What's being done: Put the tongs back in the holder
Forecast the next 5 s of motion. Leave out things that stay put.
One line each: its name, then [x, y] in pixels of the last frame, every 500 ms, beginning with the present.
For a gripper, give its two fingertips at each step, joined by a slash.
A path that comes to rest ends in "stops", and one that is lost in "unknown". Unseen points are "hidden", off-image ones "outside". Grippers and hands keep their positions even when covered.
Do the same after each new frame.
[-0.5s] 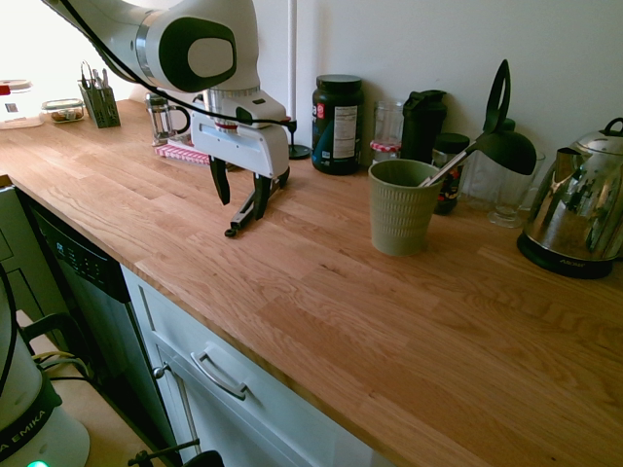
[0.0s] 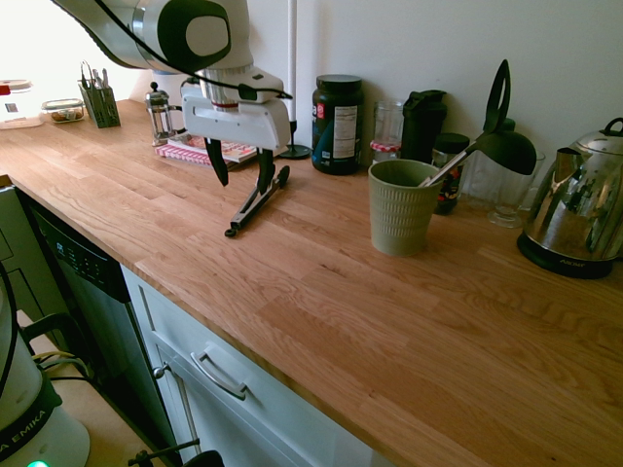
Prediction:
black and steel tongs: [259, 197] [259, 197] [259, 197] [259, 197] [262, 189] [269, 167] [276, 146] [308, 102] [350, 73] [406, 52] [413, 100]
gripper: [264, 195]/[230, 186] [254, 163]/[218, 161] [266, 177]/[232, 177] [268, 183]/[235, 183] [269, 186]/[247, 185] [265, 188]/[258, 188] [273, 162]/[273, 161] [302, 95]/[302, 95] [328, 38]/[328, 38] outside [403, 67]/[403, 67]

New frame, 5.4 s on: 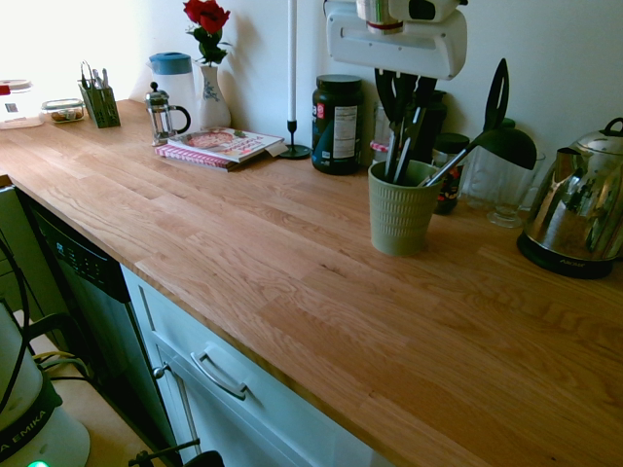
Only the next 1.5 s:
black and steel tongs: [402, 151] [407, 153] [413, 150] [417, 148]
gripper: [394, 116]/[394, 116] [398, 125]/[398, 125] [399, 85]/[396, 84] [342, 110]/[322, 106]

